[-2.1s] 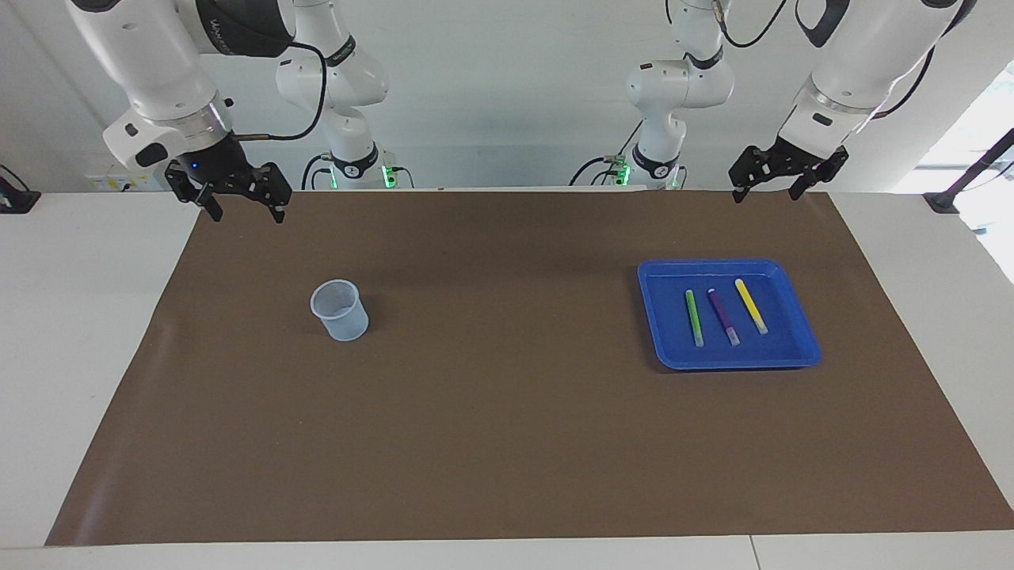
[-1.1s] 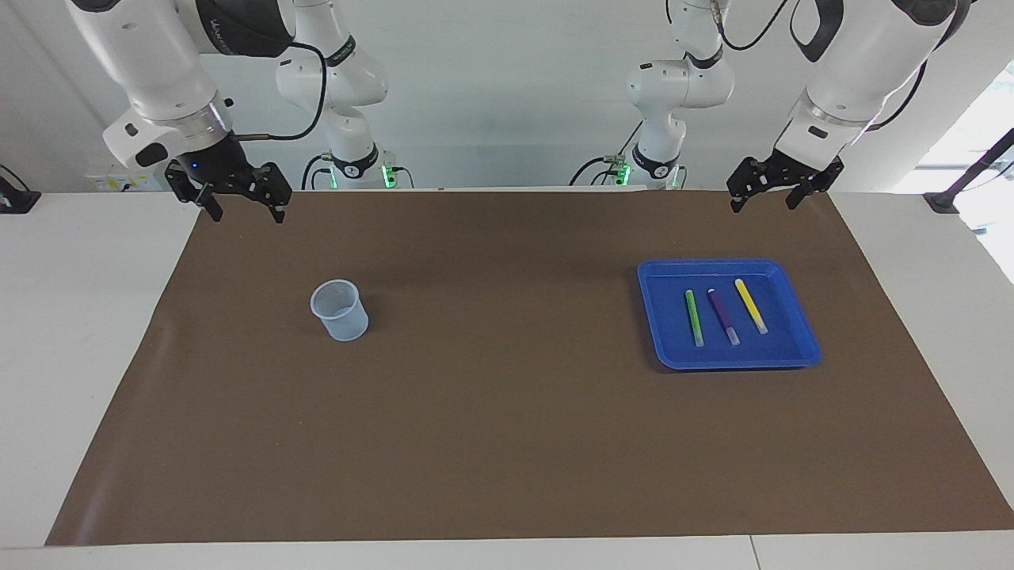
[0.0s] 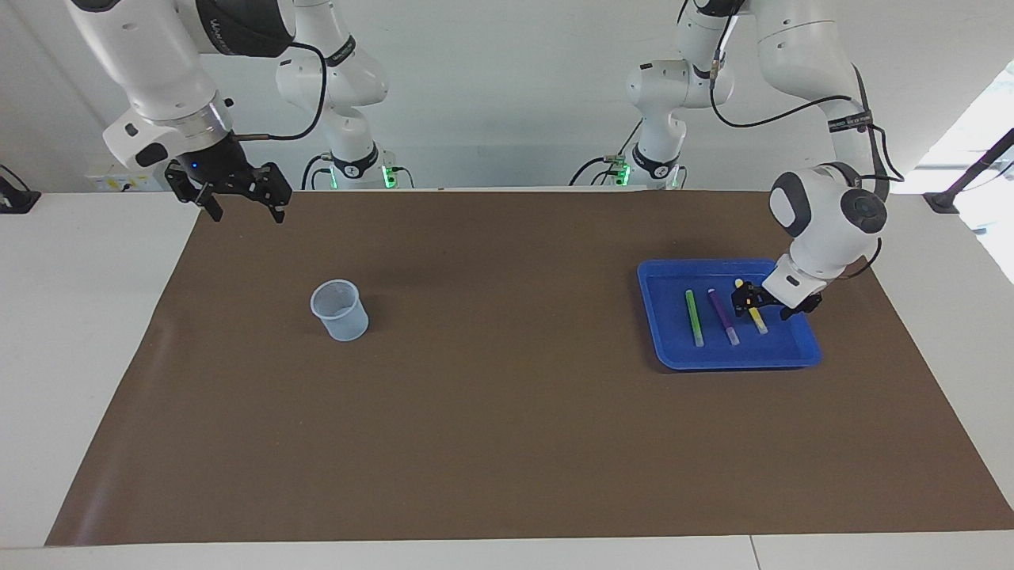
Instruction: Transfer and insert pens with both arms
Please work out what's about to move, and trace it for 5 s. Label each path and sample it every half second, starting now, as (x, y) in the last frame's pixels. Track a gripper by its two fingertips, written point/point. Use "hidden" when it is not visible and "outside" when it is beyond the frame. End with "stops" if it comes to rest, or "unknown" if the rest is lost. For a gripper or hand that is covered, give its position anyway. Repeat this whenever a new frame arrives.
yellow pen: (751, 306) (751, 306) (751, 306) (751, 306) (751, 307) (753, 305) (764, 298) (694, 254) (637, 216) (609, 211) (584, 210)
robot's left gripper: (741, 316)/(784, 318) (747, 315)/(784, 317) (743, 314)/(774, 316) (745, 315)/(768, 316) (753, 316)/(759, 316) (756, 315)/(763, 316) (766, 299)/(773, 299) (701, 265)/(707, 262) (641, 221)/(644, 216) (616, 222)/(615, 215) (585, 222)/(584, 215)
robot's right gripper: (221, 216)/(278, 218) (221, 216)/(278, 218) (221, 216)/(278, 218) (220, 216)/(278, 218) (220, 216)/(278, 218) (221, 215)/(279, 217) (224, 216)/(281, 218) (265, 217)/(318, 214) (373, 208)/(417, 196) (473, 197)/(516, 181) (520, 201)/(564, 183)

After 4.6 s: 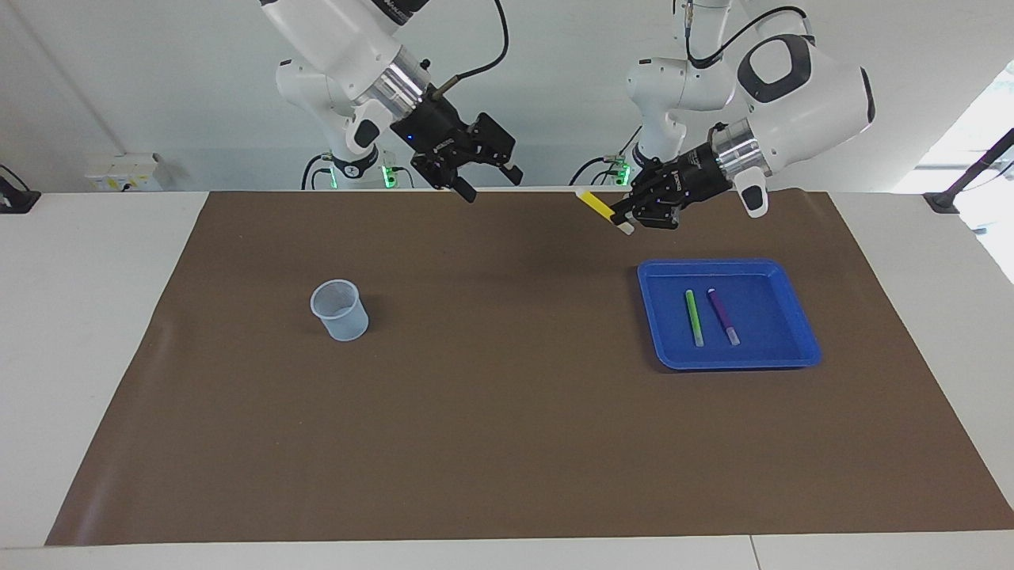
yellow pen: (604, 212) (576, 209) (574, 209) (574, 210) (574, 211) (573, 211) (570, 214) (545, 231) (489, 259) (374, 279) (334, 283)
robot's left gripper: (605, 223)/(604, 216) (584, 221)/(583, 213) (583, 218)/(581, 211) (584, 220)/(582, 212) (584, 220)/(582, 213) (584, 220)/(582, 213) (584, 221)/(582, 214) (589, 227)/(582, 203) (610, 237)/(601, 199) (626, 244)/(628, 217) (681, 264)/(697, 246)
robot's right gripper: (488, 197)/(531, 180) (526, 200)/(570, 182) (530, 202)/(574, 185) (529, 206)/(574, 187) (532, 207)/(574, 189) (549, 204)/(572, 194) (554, 204)/(563, 201) (531, 222)/(540, 219) (446, 261)/(455, 258) (358, 268)/(367, 264) (307, 273)/(316, 270)

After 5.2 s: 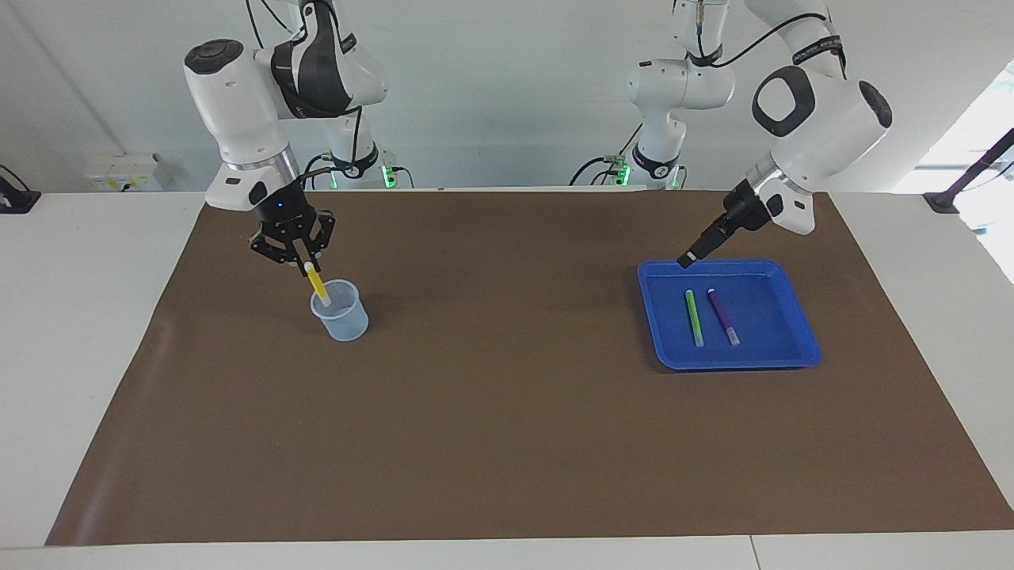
yellow pen: (317, 285) (322, 297) (324, 308) (327, 315) (328, 313) (326, 311) (341, 302) stops
purple pen: (722, 317) (722, 317) (722, 317) (722, 317) (723, 317) (729, 317) (729, 317) (738, 308) (724, 283) (691, 253) (651, 220)
robot's left gripper: (693, 273)/(717, 260) (711, 300)/(750, 299) (707, 323)/(746, 325) (716, 323)/(751, 325) (717, 322)/(748, 324) (727, 324)/(735, 324) (728, 324)/(735, 324) (737, 316)/(744, 316) (739, 293)/(746, 292) (684, 260)/(689, 257) (640, 218)/(641, 212)
robot's right gripper: (308, 276)/(317, 272) (310, 286)/(319, 283) (313, 303)/(322, 299) (314, 306)/(323, 303) (298, 308)/(332, 297) (274, 308)/(325, 295) (258, 280)/(312, 272) (237, 253)/(295, 251) (241, 239)/(300, 238) (242, 232)/(300, 231) (255, 229)/(313, 226)

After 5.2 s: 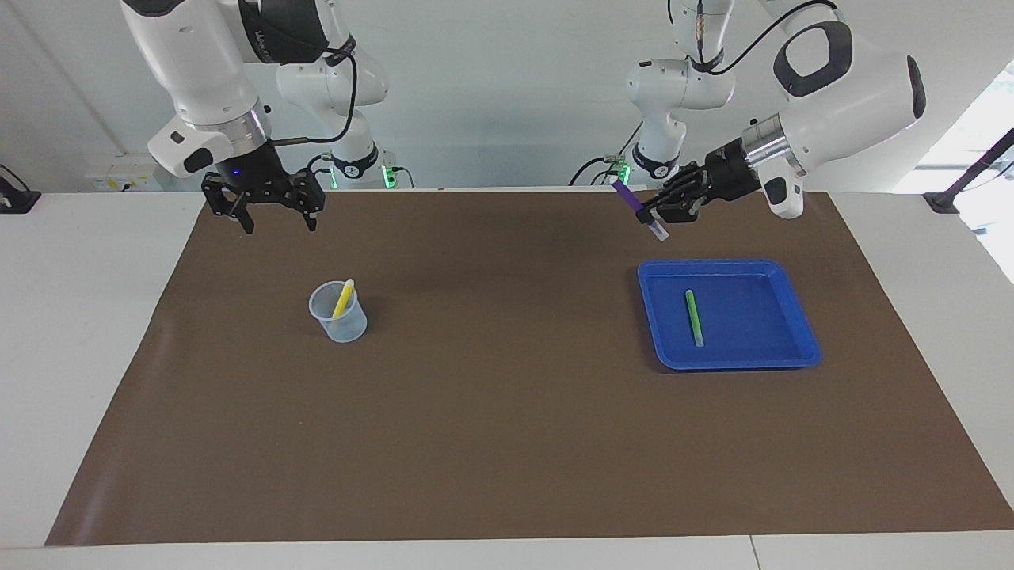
purple pen: (639, 209) (584, 185) (569, 187) (556, 189) (557, 190) (551, 190) (550, 191) (535, 203) (478, 239) (378, 276) (319, 287)
robot's left gripper: (623, 204)/(624, 198) (587, 196)/(586, 189) (573, 198)/(571, 190) (561, 200)/(559, 193) (561, 200)/(558, 192) (555, 200)/(552, 193) (555, 201)/(552, 193) (560, 207)/(551, 184) (576, 219)/(565, 183) (629, 230)/(635, 204) (675, 252)/(691, 235)
robot's right gripper: (289, 225)/(343, 217) (411, 193)/(456, 172) (481, 177)/(527, 154) (502, 182)/(549, 157) (509, 185)/(557, 160) (516, 189)/(562, 164) (536, 187)/(546, 182) (530, 194)/(539, 190) (475, 233)/(485, 230) (360, 272)/(370, 269) (305, 286)/(315, 283)

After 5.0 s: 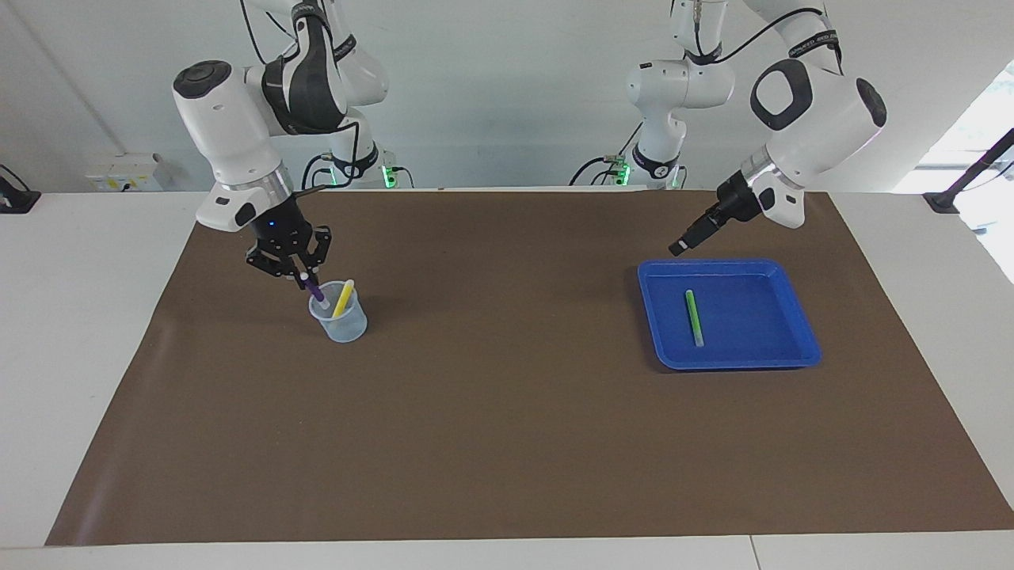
purple pen: (314, 288) (314, 297) (323, 309) (334, 322) stops
green pen: (694, 318) (694, 318) (694, 318) (694, 318) (696, 318) (697, 318) (703, 313) (710, 303) (694, 275) (648, 231) (597, 205)
robot's left gripper: (675, 255)/(693, 238) (688, 285)/(723, 277) (691, 315)/(730, 313) (682, 324)/(721, 323) (685, 325)/(716, 326) (696, 327)/(703, 327) (700, 322)/(708, 322) (709, 308)/(717, 308) (696, 280)/(703, 279) (653, 240)/(656, 236) (598, 211)/(599, 205)
robot's right gripper: (304, 287)/(314, 284) (305, 295)/(315, 293) (307, 295)/(319, 293) (285, 297)/(331, 285) (267, 288)/(318, 277) (225, 250)/(284, 246) (220, 232)/(279, 231) (228, 225)/(286, 225) (235, 223)/(292, 223) (244, 222)/(301, 222) (328, 212)/(377, 201)

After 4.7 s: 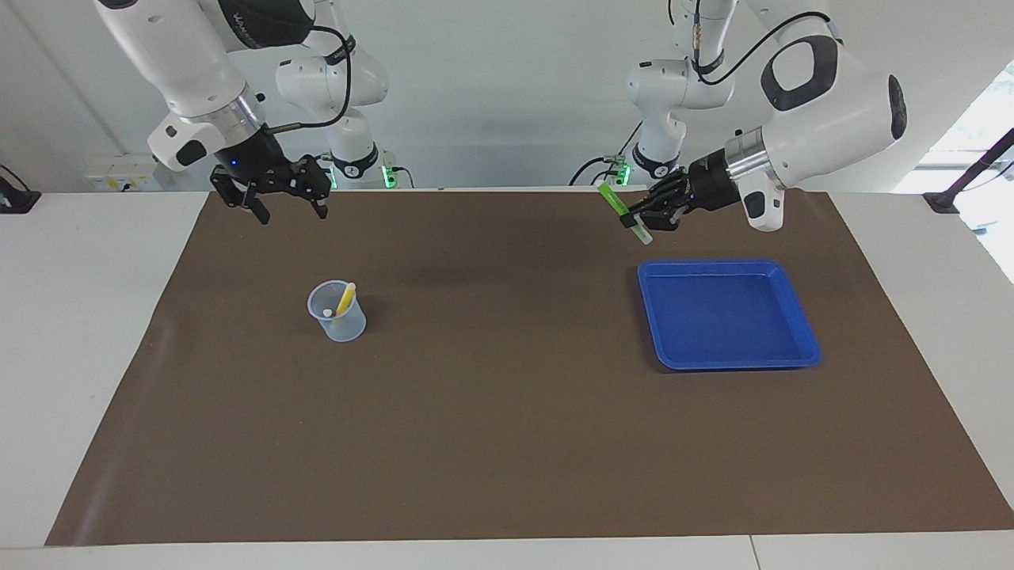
green pen: (626, 214) (576, 199) (537, 199) (531, 199) (527, 200) (526, 201) (518, 207) (475, 234) (360, 273) (328, 285) (326, 291)
robot's left gripper: (628, 225)/(630, 219) (579, 209)/(579, 202) (540, 210)/(539, 203) (530, 209)/(529, 202) (531, 210)/(530, 203) (531, 211)/(529, 204) (531, 215)/(527, 199) (543, 222)/(532, 182) (565, 233)/(550, 194) (589, 247)/(575, 211) (612, 259)/(599, 226)
robot's right gripper: (266, 220)/(320, 215) (371, 208)/(418, 194) (448, 194)/(496, 180) (479, 192)/(527, 177) (487, 196)/(534, 180) (512, 194)/(523, 191) (509, 197)/(519, 193) (442, 237)/(453, 234) (333, 268)/(344, 265) (310, 271)/(321, 269) (314, 283)/(325, 281)

